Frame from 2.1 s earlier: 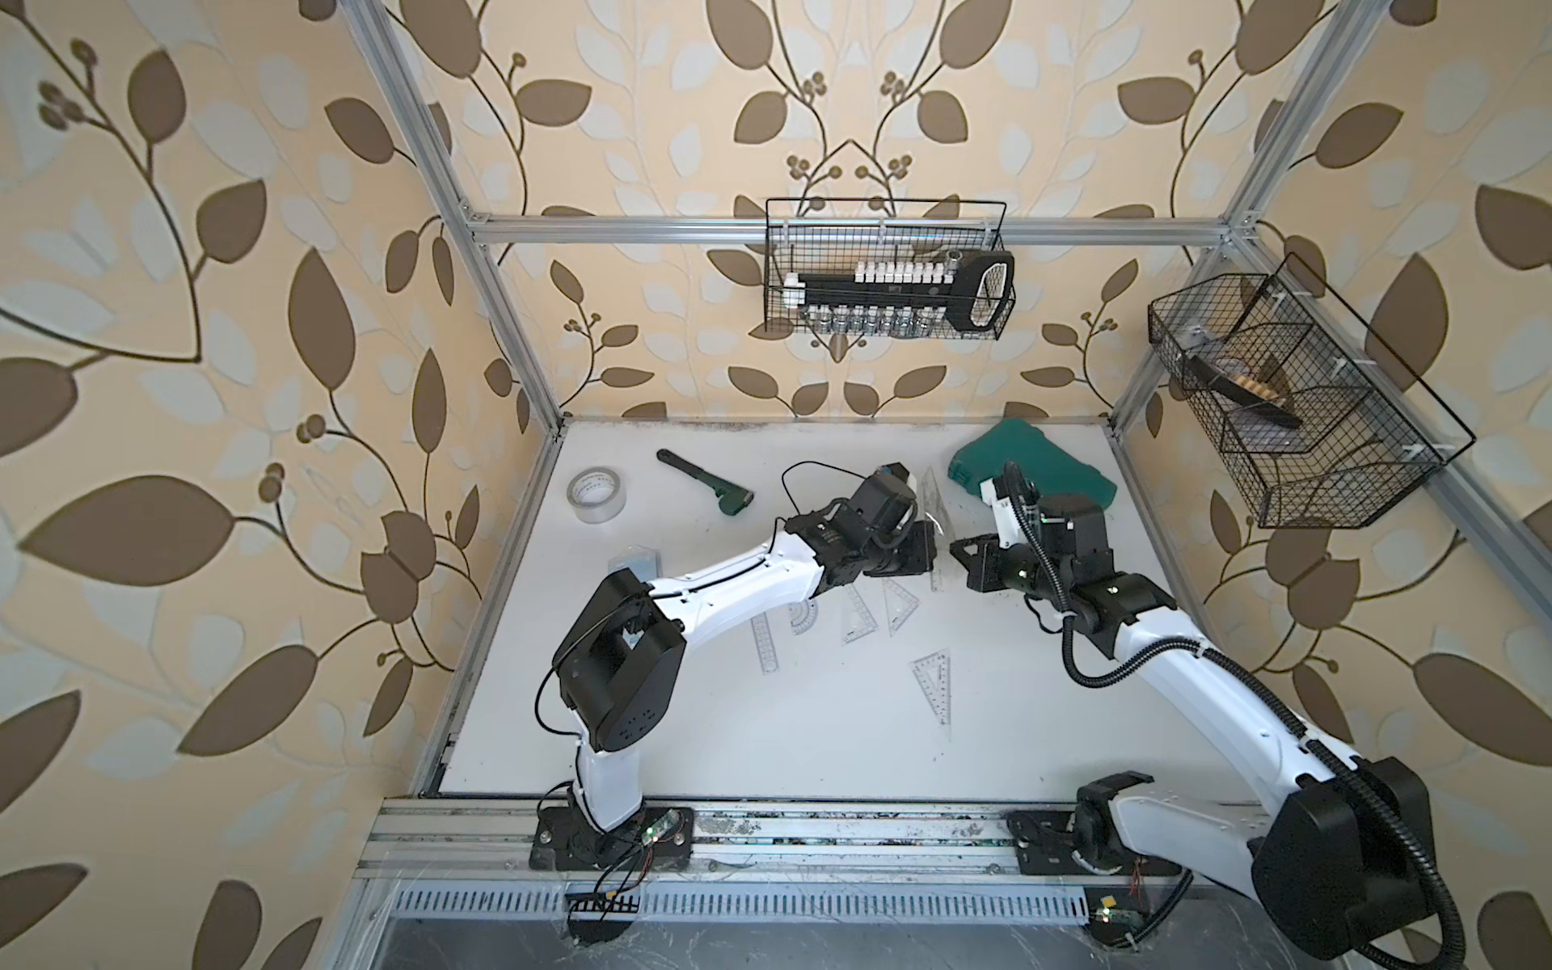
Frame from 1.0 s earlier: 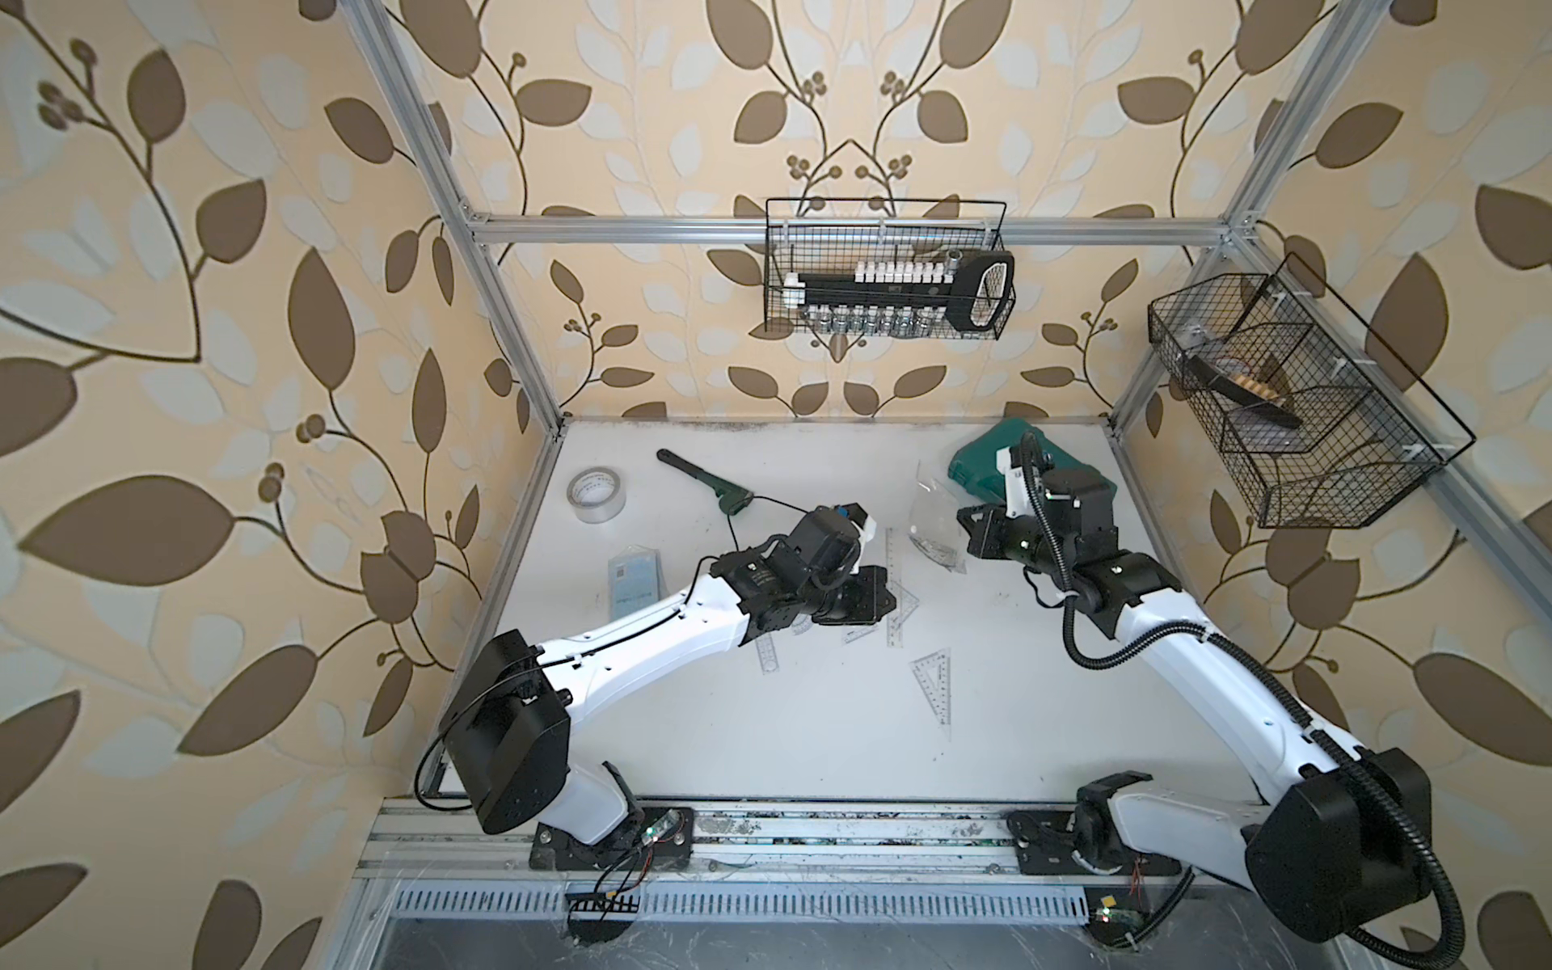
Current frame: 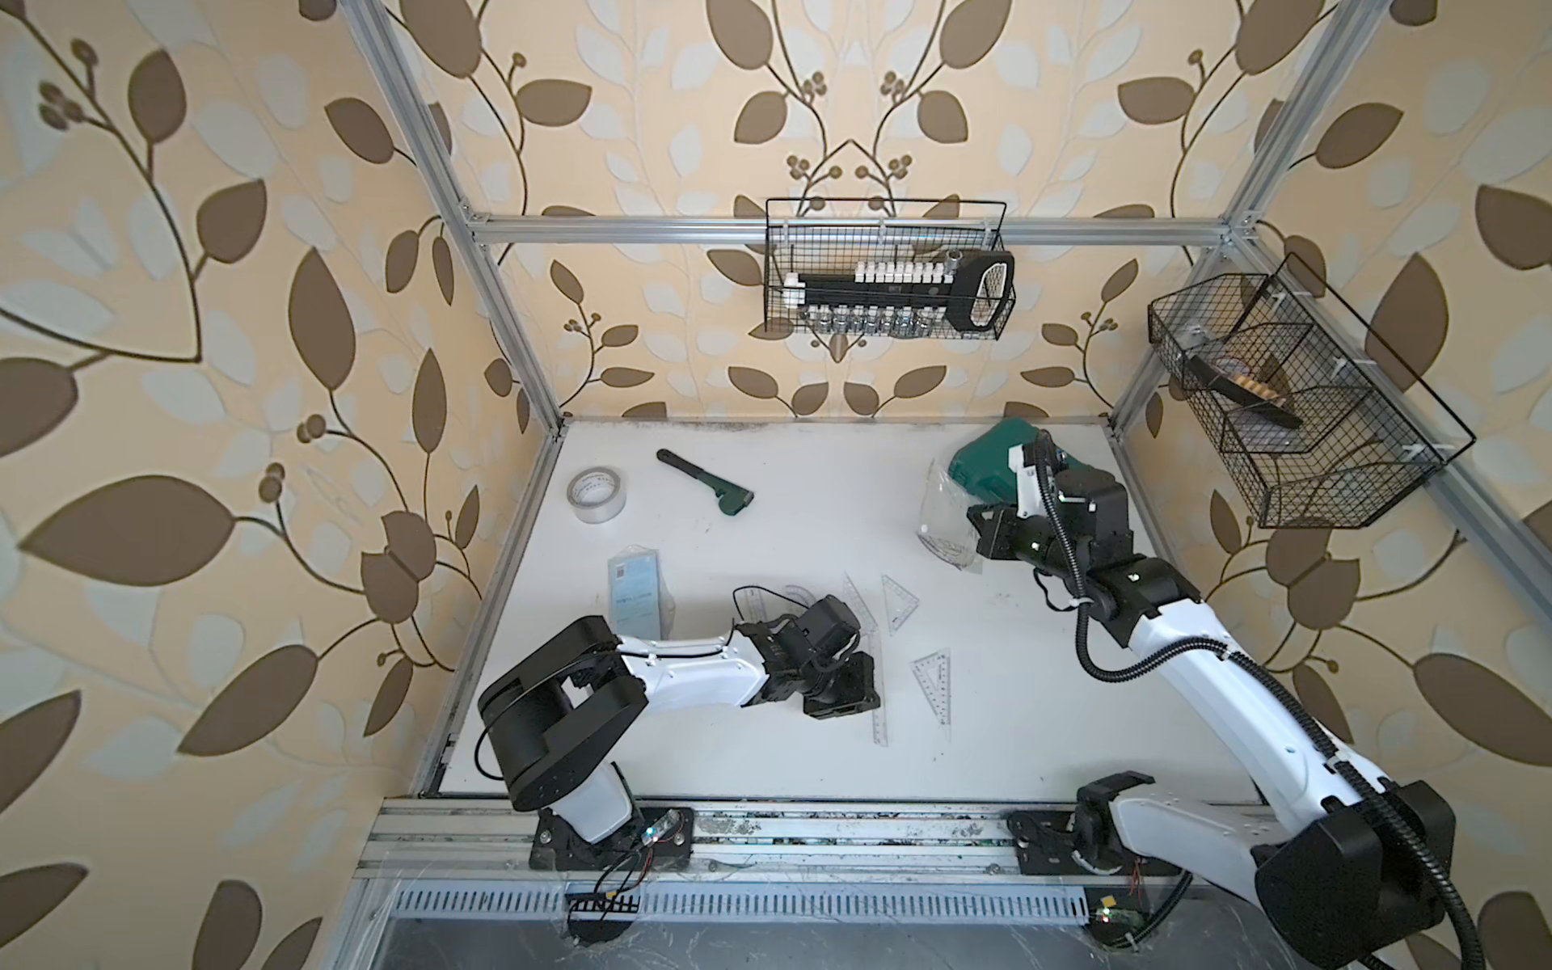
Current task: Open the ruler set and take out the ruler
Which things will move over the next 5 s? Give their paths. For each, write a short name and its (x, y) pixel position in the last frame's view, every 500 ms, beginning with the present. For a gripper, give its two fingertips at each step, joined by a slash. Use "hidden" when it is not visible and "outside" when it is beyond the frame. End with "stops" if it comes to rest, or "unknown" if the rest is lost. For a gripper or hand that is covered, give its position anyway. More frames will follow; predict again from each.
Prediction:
robot's left gripper: (875, 702)/(877, 702) (882, 713)/(890, 710) (864, 679)/(899, 676) (875, 548)/(906, 545) (880, 545)/(905, 541) (897, 547)/(911, 544) (906, 546)/(907, 545) (907, 543)/(909, 542) (912, 533)/(914, 532) stops

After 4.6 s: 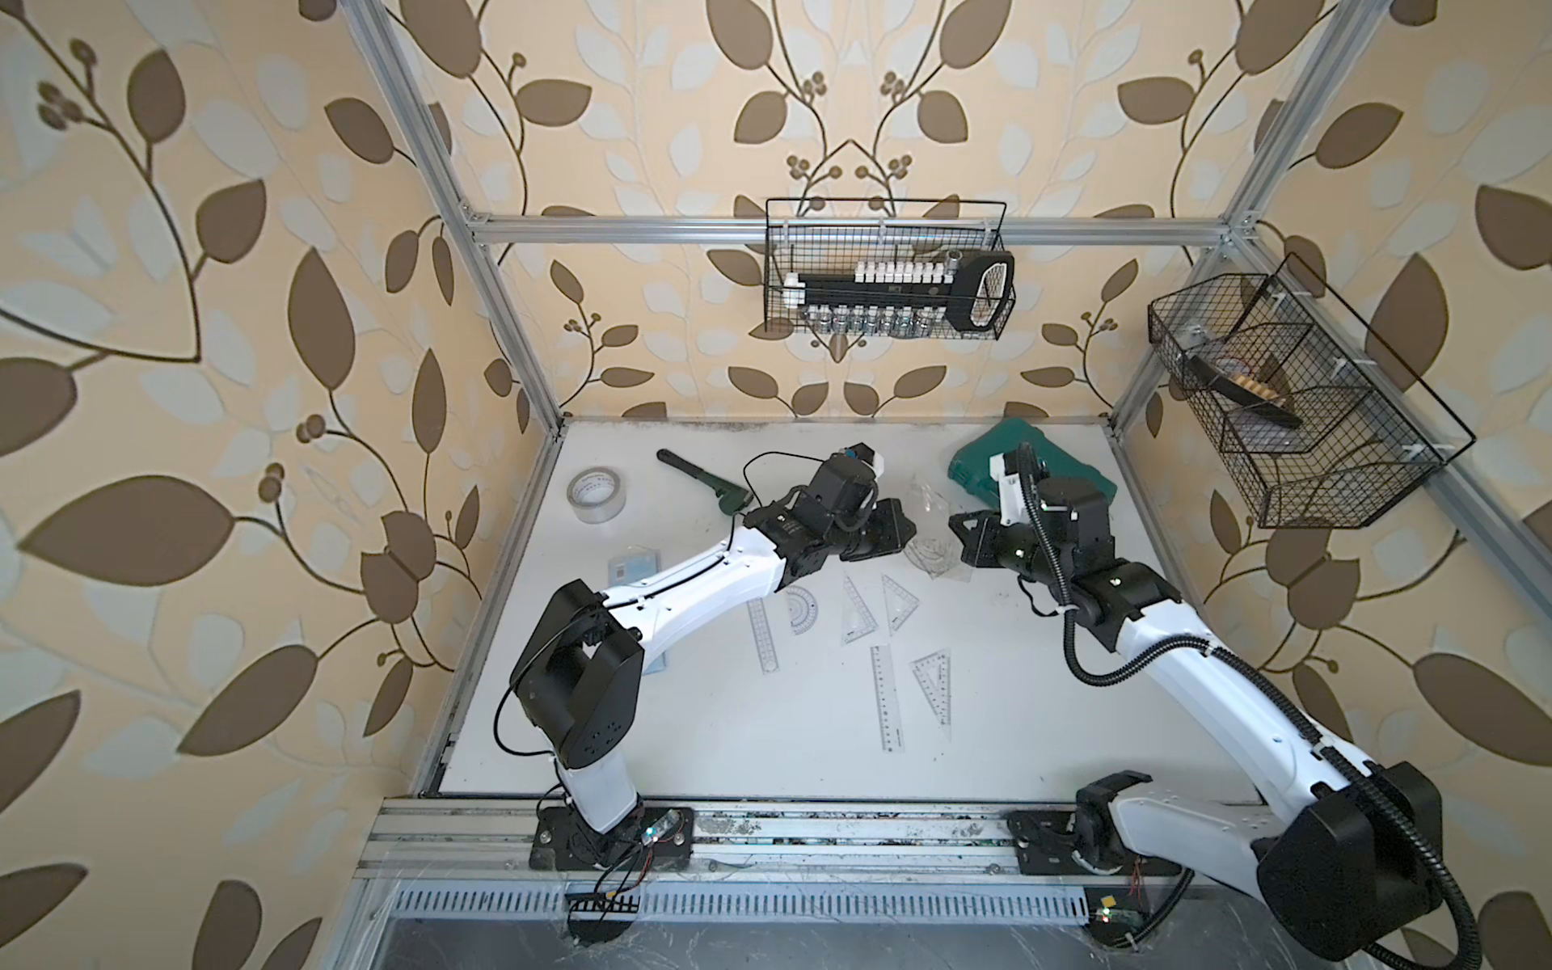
robot's left gripper: (909, 530)/(915, 528) (906, 532)/(918, 529) (907, 551)/(923, 548) (907, 570)/(925, 566) (911, 566)/(928, 562) (911, 560)/(925, 557) (909, 555)/(922, 552) (904, 554)/(918, 551) (916, 557)/(929, 555) stops

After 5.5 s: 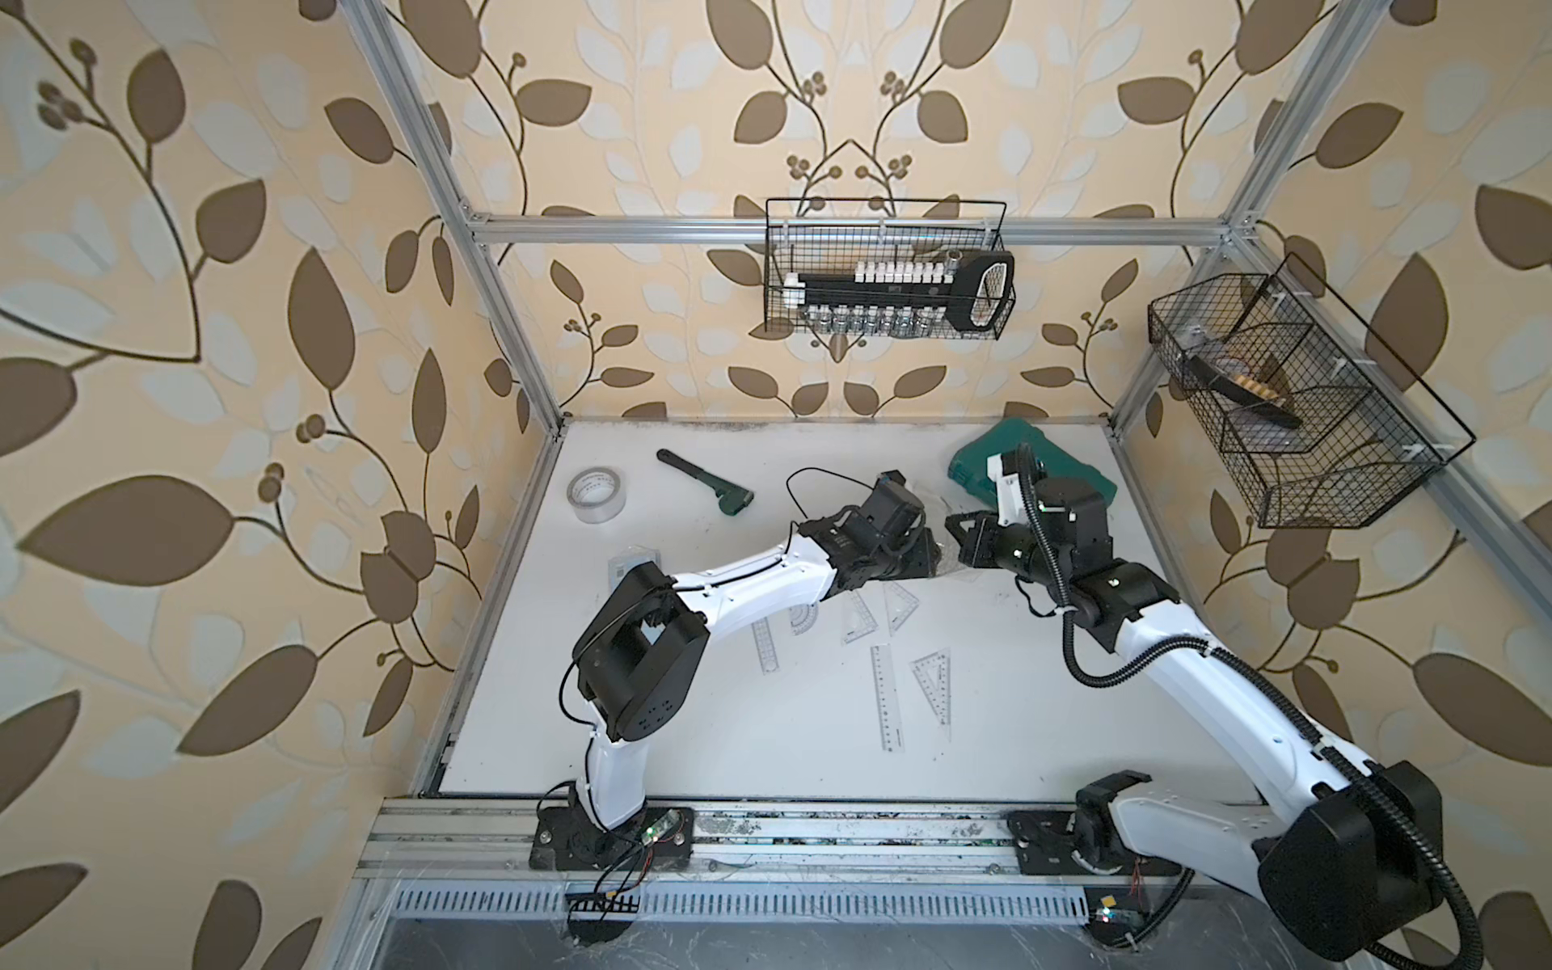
robot's left gripper: (913, 558)/(940, 555) (928, 552)/(951, 548) (926, 556)/(952, 552) (909, 547)/(940, 544) (888, 548)/(913, 546) (878, 567)/(900, 562) (891, 556)/(905, 552) stops

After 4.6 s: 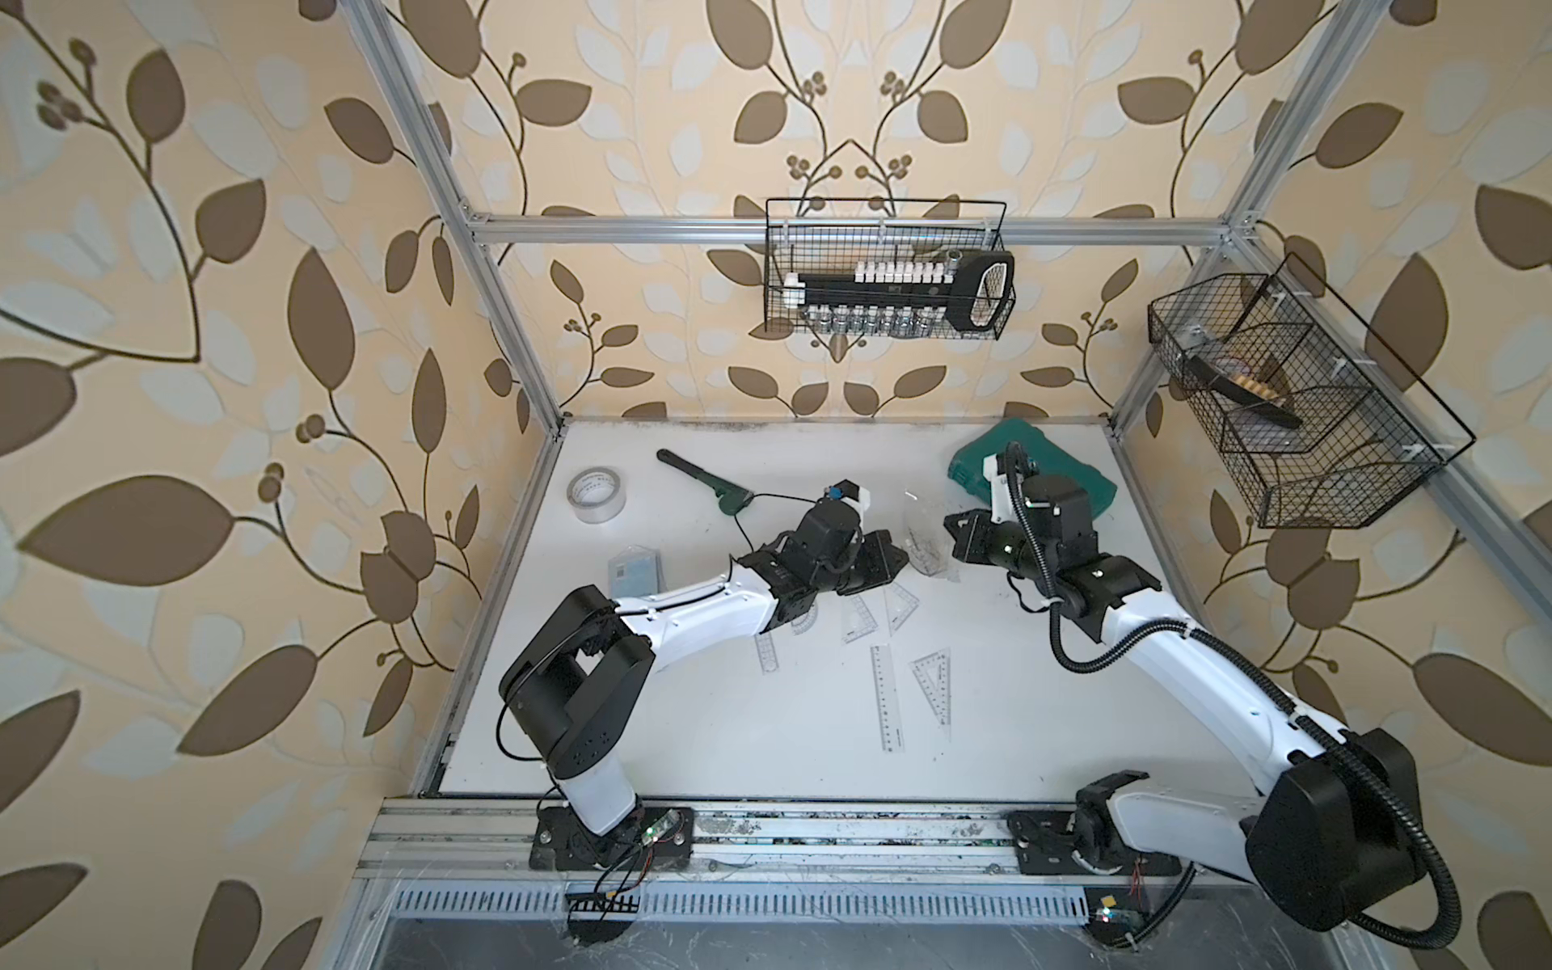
clear protractor: (926, 553) (930, 550) (931, 549) (931, 550) (931, 550) (931, 550) (931, 550) (925, 548) (910, 547) (889, 557) (849, 611)
robot's left gripper: (905, 558)/(907, 557) (903, 556)/(904, 556) (882, 556)/(912, 548) (882, 574)/(914, 567) (900, 561)/(916, 558) (904, 561)/(914, 559) (911, 553)/(916, 552) (914, 554)/(915, 554) (906, 546)/(907, 546) (873, 544)/(875, 544) (830, 611)/(832, 611)

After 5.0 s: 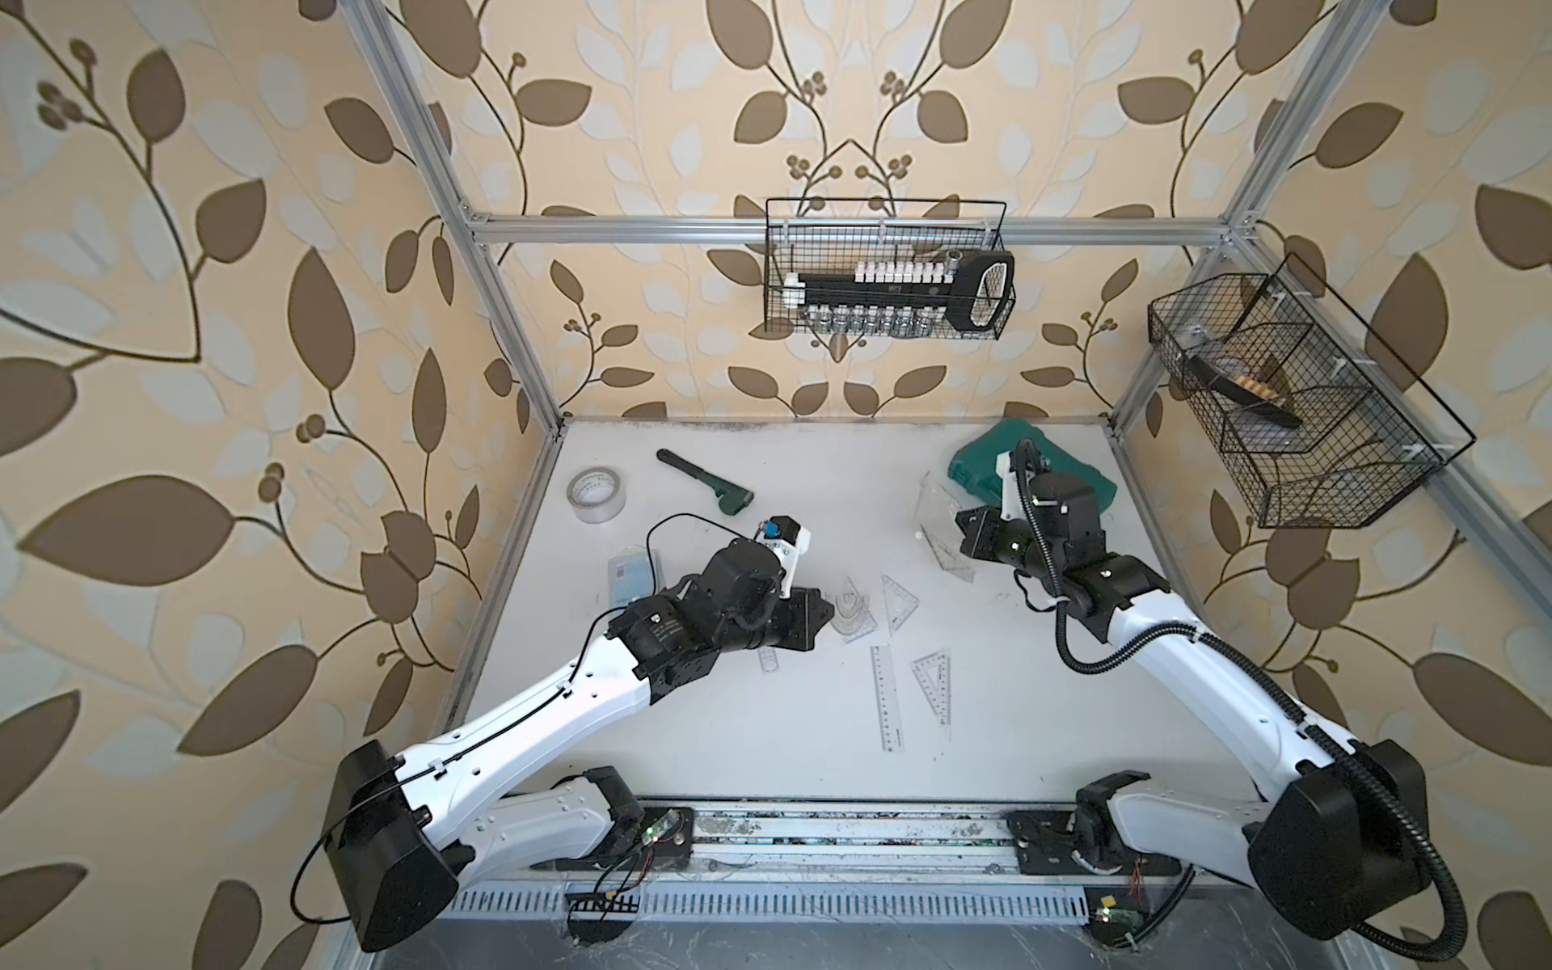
clear protractor: (849, 611) (841, 696) (839, 720) (843, 732) stops
robot's left gripper: (830, 611)/(832, 611) (827, 689)/(829, 689) (825, 707)/(826, 707) (814, 714)/(823, 714) (791, 671)/(828, 675) (866, 570)/(905, 574) (903, 551)/(930, 549) (923, 548)/(942, 546) (921, 549)/(940, 546) (930, 544)/(935, 544) (934, 529)/(937, 529)

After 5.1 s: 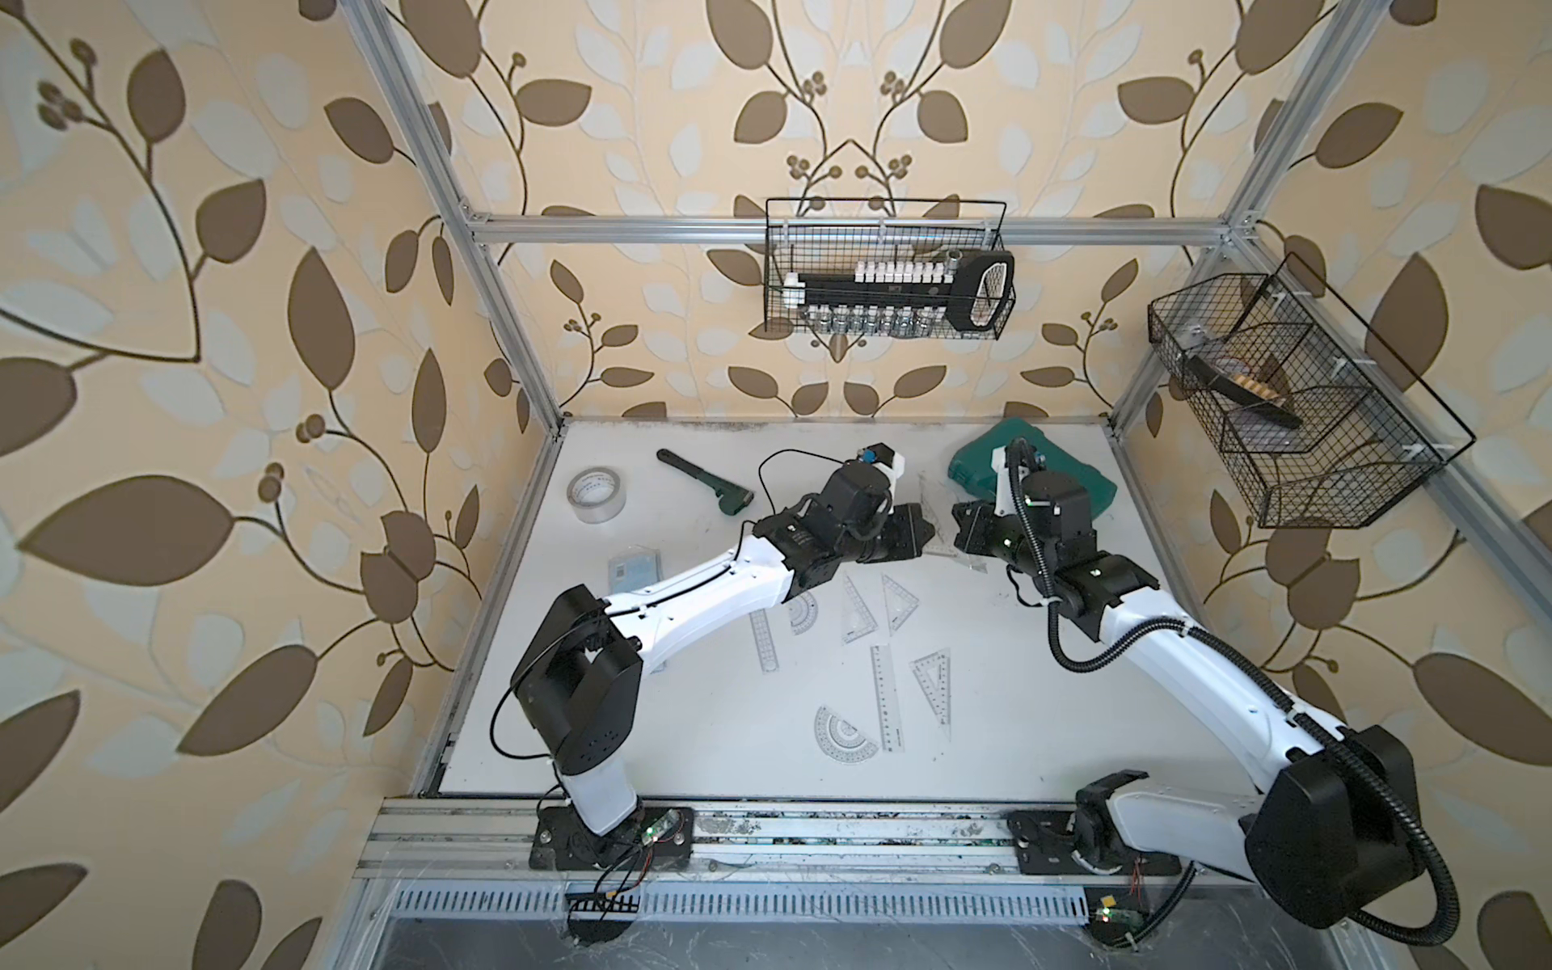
clear plastic pouch: (948, 517) (960, 514) (977, 521) (977, 521) (977, 521) (984, 543) (1001, 596) (1009, 628) stops
clear triangle set square: (941, 536) (855, 607) (778, 694) (771, 711) stops
robot's left gripper: (931, 532)/(933, 532) (842, 602)/(844, 602) (782, 686)/(784, 686) (763, 709)/(764, 708) (749, 714)/(762, 704) (723, 705)/(762, 678) (692, 590)/(745, 566) (670, 537)/(728, 518) (598, 564)/(655, 538) (588, 593)/(645, 572) (601, 576)/(658, 560)
robot's right gripper: (954, 509)/(955, 509) (974, 510)/(975, 510) (989, 519)/(990, 519) (989, 520)/(990, 520) (989, 520)/(990, 520) (991, 524)/(992, 524) (1006, 566)/(1007, 566) (971, 597)/(1018, 597) (987, 531)/(1049, 533) (1018, 547)/(1078, 552) (1011, 545)/(1069, 548)

